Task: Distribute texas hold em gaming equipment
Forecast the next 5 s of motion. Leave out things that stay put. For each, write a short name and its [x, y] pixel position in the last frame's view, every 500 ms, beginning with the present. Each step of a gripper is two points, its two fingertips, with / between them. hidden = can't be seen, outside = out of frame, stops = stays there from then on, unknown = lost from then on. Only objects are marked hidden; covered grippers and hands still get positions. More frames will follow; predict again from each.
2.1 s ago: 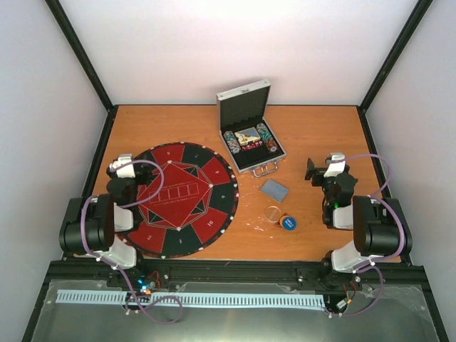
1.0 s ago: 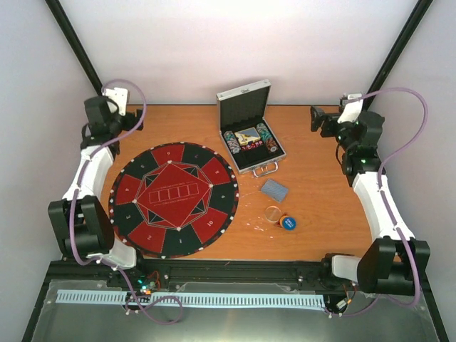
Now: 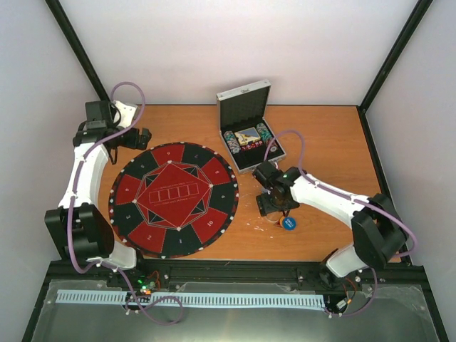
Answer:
clear round dealer button: [273, 214] [273, 214] [273, 214] [272, 214] [261, 205] [234, 181] [207, 166] [199, 165] [197, 165] [191, 161] [170, 155]
robot's left gripper: [125, 130]/[150, 136] [124, 132]/[150, 138] [123, 132]/[149, 138] [123, 132]/[148, 138] [123, 132]/[148, 138] [155, 129]/[168, 135] [190, 148]/[197, 152] [197, 156]/[201, 159] [199, 159]/[201, 161] [201, 161]/[201, 161] [162, 151]/[164, 151]
robot's right gripper: [264, 209]/[286, 204] [264, 217]/[284, 211] [262, 216]/[278, 211] [259, 218]/[276, 212] [260, 217]/[273, 213] [231, 177]/[244, 169] [202, 171]/[214, 160] [196, 170]/[208, 158] [198, 169]/[210, 157] [198, 171]/[213, 156] [210, 168]/[233, 150]

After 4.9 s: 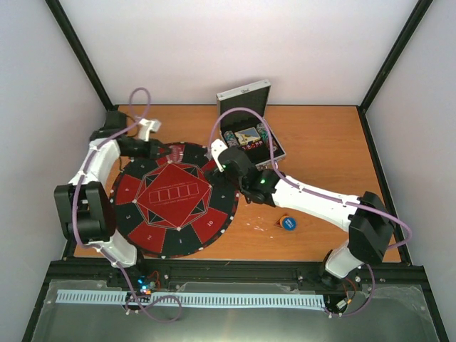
clear round dealer button: [175, 153] [142, 163] stops
blue small blind button: [289, 223] [289, 223] [289, 223] [289, 223] [289, 223] [289, 223] [289, 223] [289, 223] [289, 223] [289, 222] [281, 211]
robot's left gripper: [170, 151]/[171, 152] [137, 161]/[138, 160] [134, 161]/[135, 160] [124, 164]/[134, 158] [106, 151]/[125, 146] [113, 142]/[134, 141] [113, 145]/[134, 144] stops
robot's right gripper: [208, 169]/[230, 150] [222, 169]/[245, 152] [222, 169]/[244, 153] [224, 169]/[247, 152] [270, 177]/[298, 171] [287, 212]/[309, 214] [283, 215]/[302, 218] [281, 219]/[299, 221] [282, 220]/[296, 222] [283, 221]/[296, 223] [281, 210]/[293, 212]

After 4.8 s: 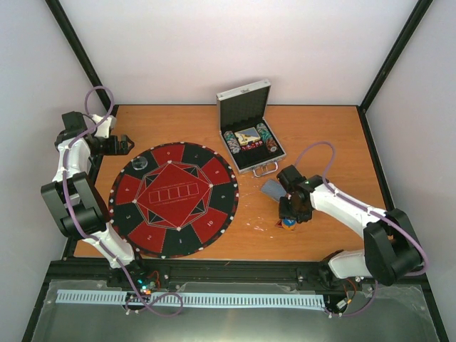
blue small blind button: [289, 219] [265, 194] [238, 215] [228, 253] [234, 274] stops
robot's right gripper: [283, 215]/[295, 217] [267, 192]/[279, 193] [215, 191]/[223, 186] [213, 200]/[223, 193] [220, 214]/[232, 203] [225, 250]/[243, 234] [224, 269]/[242, 254] [227, 280]/[243, 268] [230, 278]/[243, 269] [231, 277]/[241, 269] [225, 280]/[239, 268]

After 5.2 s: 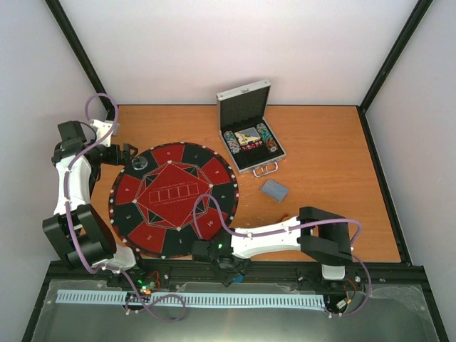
blue small blind button: [237, 276] [240, 276] [256, 255] hidden [263, 247] [263, 247] hidden hidden hidden [248, 179] [248, 178]
robot's right gripper: [227, 280]/[240, 268] [232, 277]/[243, 268] [235, 263]/[245, 255] [256, 255]/[275, 246] [252, 251]/[271, 244] [256, 249]/[268, 244] [247, 239]/[259, 233] [215, 212]/[225, 206] [220, 202]/[229, 196] [229, 184]/[241, 179] [239, 181]/[254, 177]

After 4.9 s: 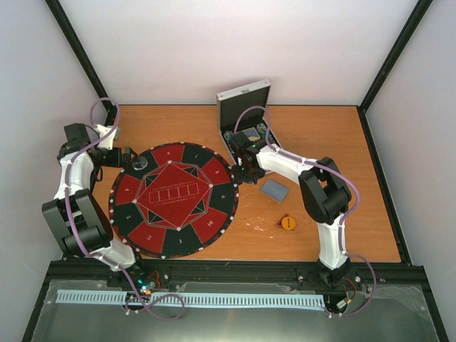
blue small blind button: [248, 178] hidden hidden hidden [248, 177] [250, 191] [250, 205] [250, 207] [249, 207] hidden [227, 197]
robot's right gripper: [239, 180]/[252, 176] [242, 184]/[258, 180] [244, 183]/[258, 179] [242, 179]/[255, 175] [242, 179]/[253, 175] [244, 189]/[256, 185] [244, 211]/[256, 204] [244, 212]/[255, 205] [246, 213]/[256, 207] [228, 199]/[238, 193] [218, 204]/[236, 193]

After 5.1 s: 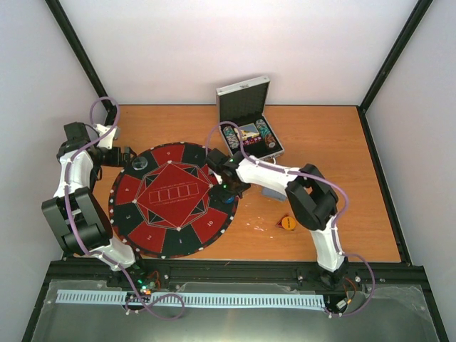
orange big blind button: [289, 223] [289, 223] [289, 223] [288, 223] [288, 224] [288, 223] [285, 219] [248, 205] [194, 188] [194, 188] hidden
robot's left gripper: [113, 154]/[136, 156] [113, 153]/[136, 155] [113, 153]/[136, 155] [113, 153]/[135, 155] [113, 153]/[135, 155] [113, 154]/[135, 155] [113, 154]/[135, 155] [114, 153]/[136, 155] [114, 153]/[137, 155] [172, 172]/[188, 184] [188, 178]/[200, 191]
robot's right gripper: [217, 203]/[237, 190] [255, 202]/[281, 193] [275, 220]/[300, 218] [276, 222]/[298, 222] [278, 225]/[294, 225] [280, 225]/[293, 225] [284, 220]/[297, 220] [261, 200]/[271, 198] [228, 201]/[237, 196] [234, 197]/[250, 191] [249, 194]/[267, 188]

